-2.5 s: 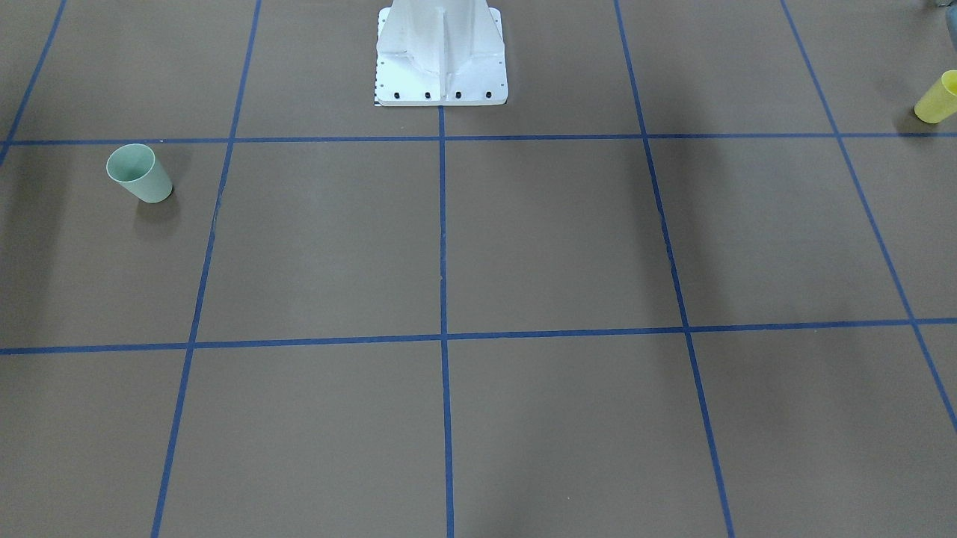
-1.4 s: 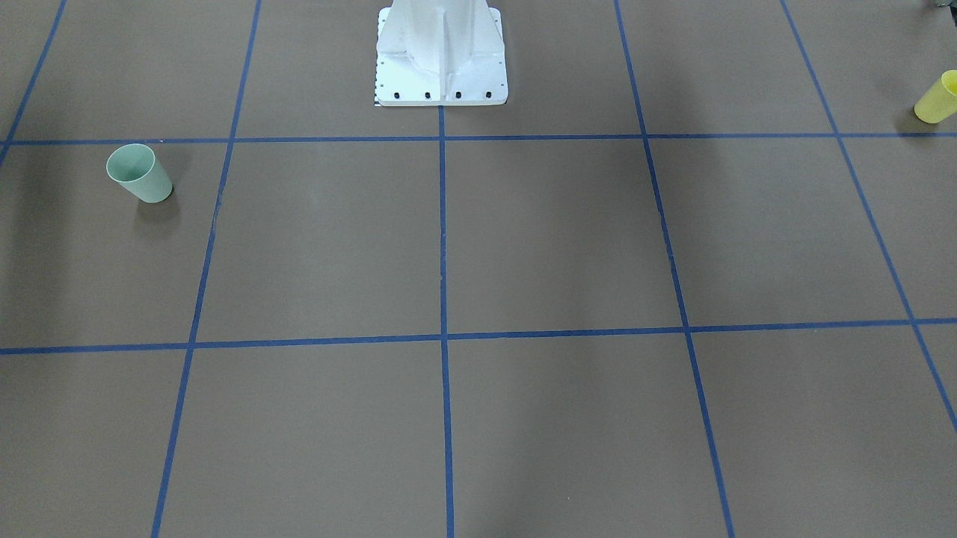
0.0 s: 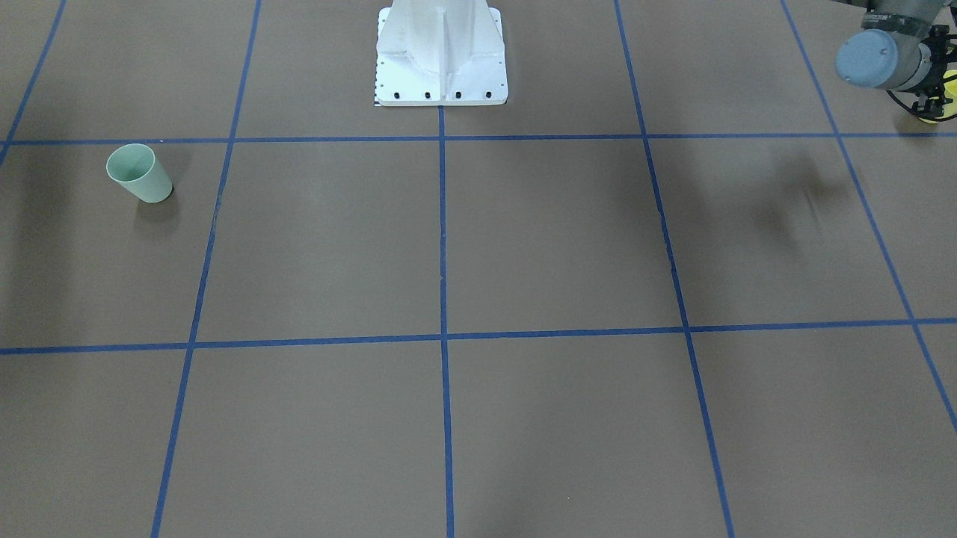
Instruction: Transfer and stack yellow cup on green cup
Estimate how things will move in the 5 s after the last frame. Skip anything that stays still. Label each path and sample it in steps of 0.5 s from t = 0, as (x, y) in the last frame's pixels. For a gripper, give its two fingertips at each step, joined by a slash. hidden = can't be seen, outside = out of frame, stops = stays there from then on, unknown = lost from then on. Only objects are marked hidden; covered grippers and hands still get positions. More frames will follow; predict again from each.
robot's left gripper: (949, 55)/(947, 103) (910, 88)/(918, 130) (911, 92)/(922, 132) (939, 73)/(952, 114) (940, 71)/(954, 112) (936, 74)/(953, 113) (941, 80)/outside (945, 80)/outside (952, 85)/outside outside outside
robot's right gripper: outside outside outside (14, 247)/outside (78, 254)/(16, 290) (102, 251)/(41, 291) (136, 245)/(76, 288) (150, 241)/(91, 283) (152, 240)/(92, 282) stops

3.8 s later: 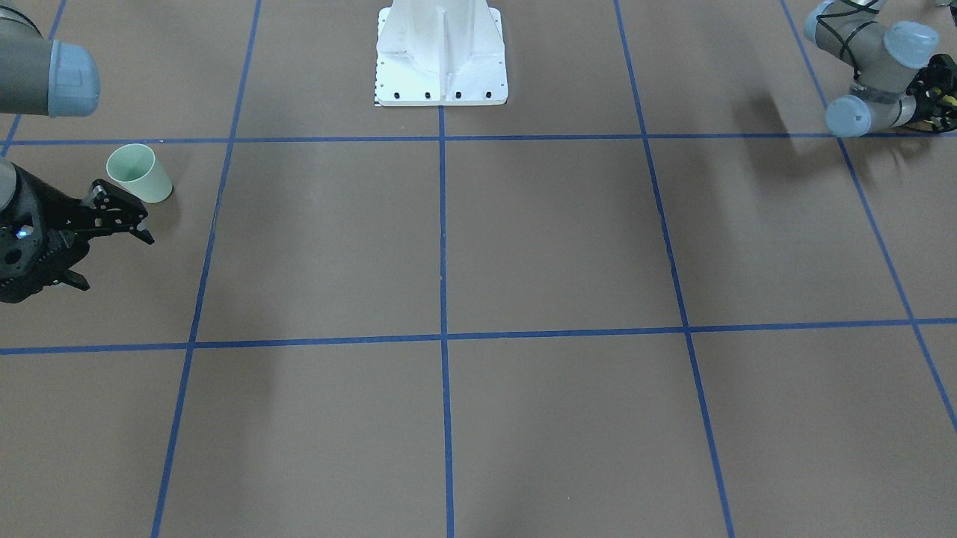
yellow cup: (938, 97) hidden hidden hidden hidden hidden (736, 269) (640, 235) (519, 192) (453, 171) (437, 168)
robot's left gripper: (951, 85)/outside outside outside outside outside outside (780, 309)/(734, 283) (610, 256)/(576, 223) (486, 207)/(458, 171) (444, 191)/(417, 156) (429, 192)/(401, 157)
robot's right gripper: (151, 241)/(91, 283) (156, 240)/(95, 280) (158, 240)/(97, 279) (162, 243)/(100, 281) (174, 246)/(111, 282) (189, 244)/(126, 279) (237, 239)/(173, 268) (313, 272)/(253, 295) (396, 258)/(339, 279) (422, 240)/(366, 259) (430, 220)/(379, 237)

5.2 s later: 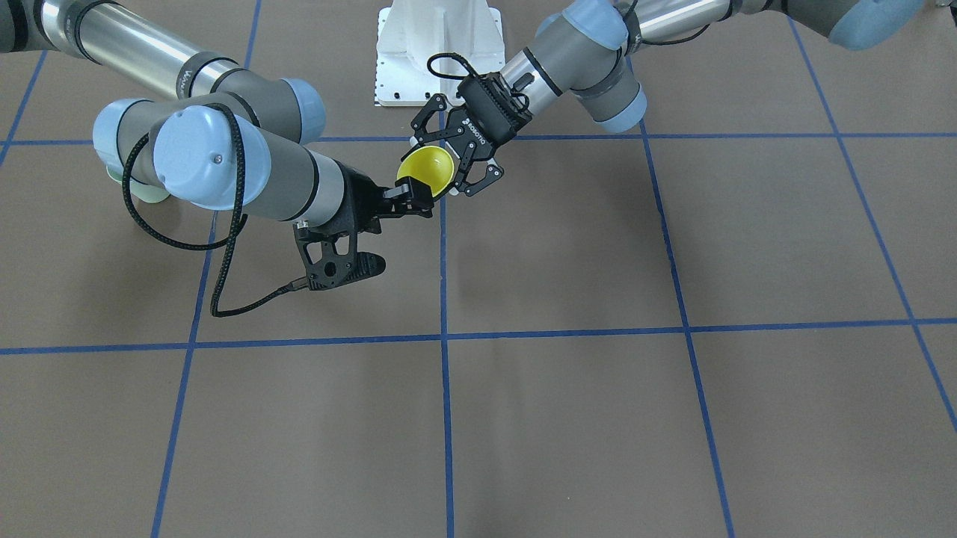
yellow cup: (429, 167) (431, 170) (433, 172) (433, 174) (431, 175) (429, 176) (410, 200) (389, 226) (305, 254) (189, 282) (126, 243)
robot's left gripper: (427, 192)/(400, 157) (427, 192)/(399, 157) (428, 193)/(400, 158) (429, 194)/(401, 159) (428, 194)/(401, 159) (429, 195)/(401, 159) (434, 197)/(397, 150) (446, 207)/(404, 162) (482, 221)/(437, 179) (593, 247)/(537, 218) (763, 276)/(701, 254)
robot's right gripper: (429, 213)/(381, 228) (423, 207)/(382, 221) (424, 193)/(383, 208) (426, 186)/(390, 199) (423, 185)/(398, 195) (413, 189)/(409, 191) (406, 189)/(403, 190) (383, 221)/(381, 222) (282, 299)/(279, 299) (157, 310)/(154, 311) (83, 262)/(79, 263)

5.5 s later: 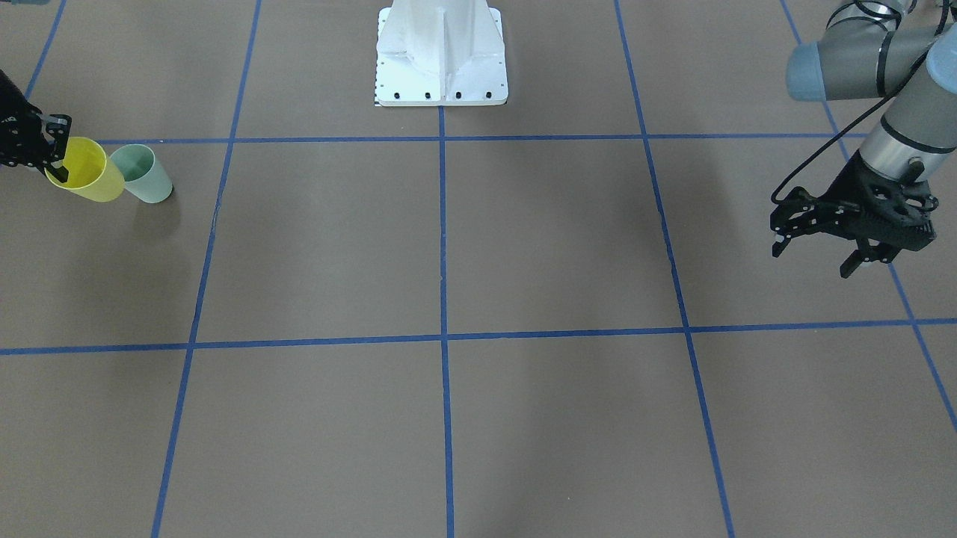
yellow cup: (87, 170) (105, 152) (112, 151) (116, 153) (122, 158) (128, 162) stops
robot's left gripper: (837, 275)/(774, 254) (856, 277)/(792, 257) (861, 278)/(796, 258) (861, 278)/(796, 258) (863, 278)/(799, 259) (933, 289)/(866, 269) outside outside outside outside outside
robot's right gripper: (67, 180)/(63, 181) (91, 158)/(88, 159) (100, 157)/(97, 157) (96, 161)/(93, 162) (112, 157)/(76, 163) (92, 156)/(31, 166) outside outside outside outside outside

